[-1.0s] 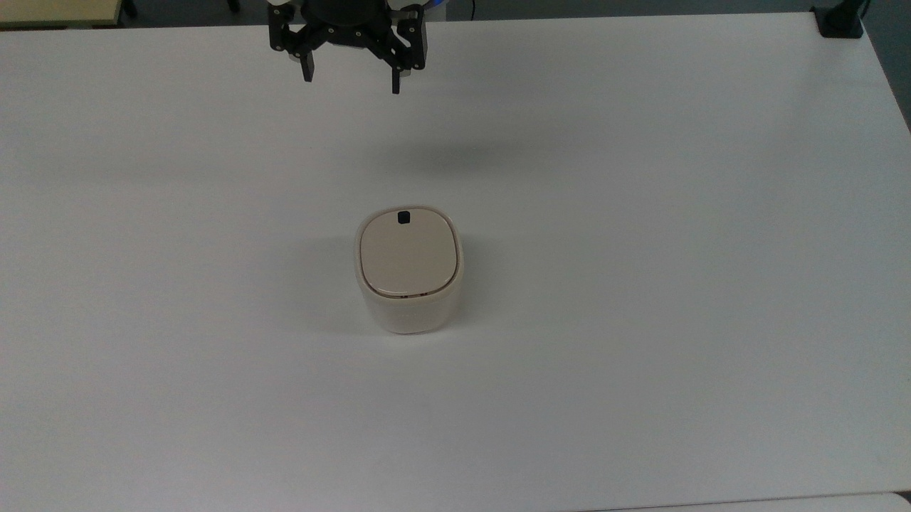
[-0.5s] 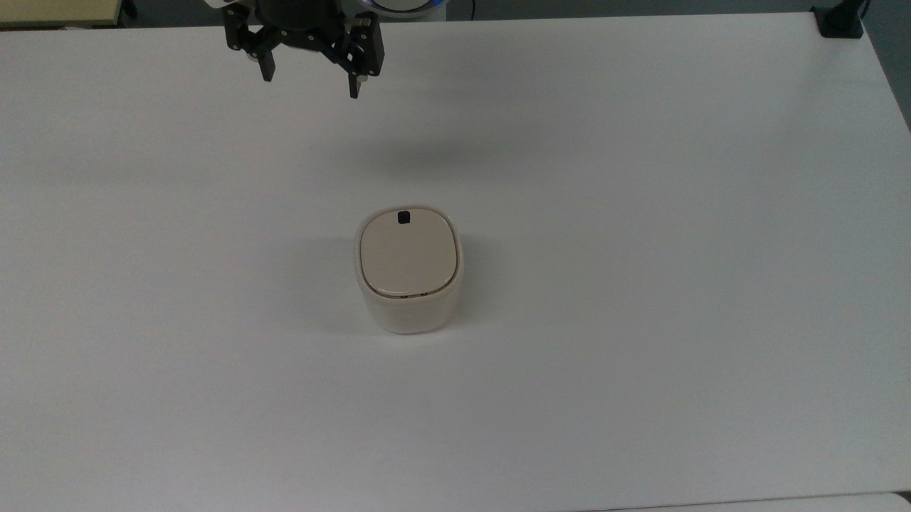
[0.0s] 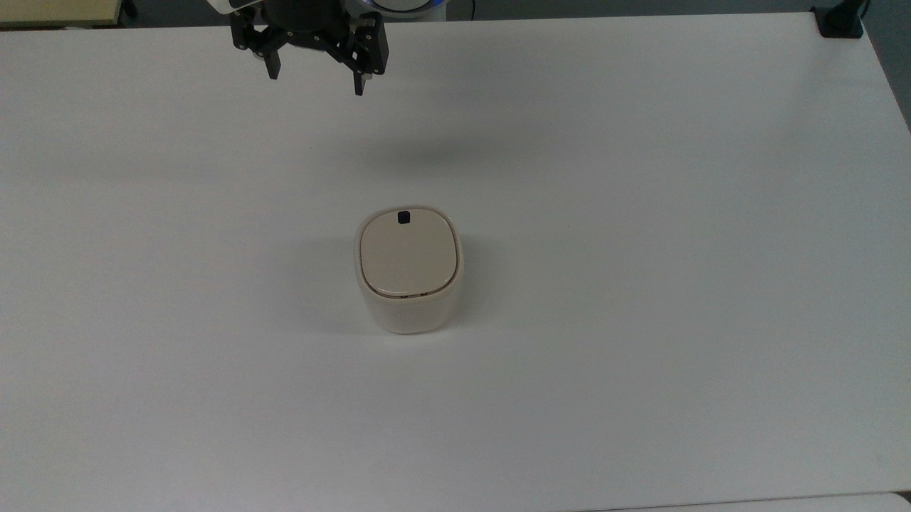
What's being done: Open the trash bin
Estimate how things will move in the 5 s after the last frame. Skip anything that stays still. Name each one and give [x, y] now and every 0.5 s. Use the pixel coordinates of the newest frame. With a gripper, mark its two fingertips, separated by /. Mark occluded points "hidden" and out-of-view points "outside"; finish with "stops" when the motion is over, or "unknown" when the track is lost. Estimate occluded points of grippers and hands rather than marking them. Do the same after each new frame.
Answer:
black robot gripper: [273, 77]/[359, 94] [278, 78]/[364, 91] [290, 71]/[378, 83] [289, 68]/[377, 80] [302, 67]/[389, 76] [348, 70]/[391, 73] [376, 99]/[384, 99] [389, 162]/[396, 162] [397, 221]/[404, 221] [404, 233]/[411, 233] [399, 216]/[406, 217]

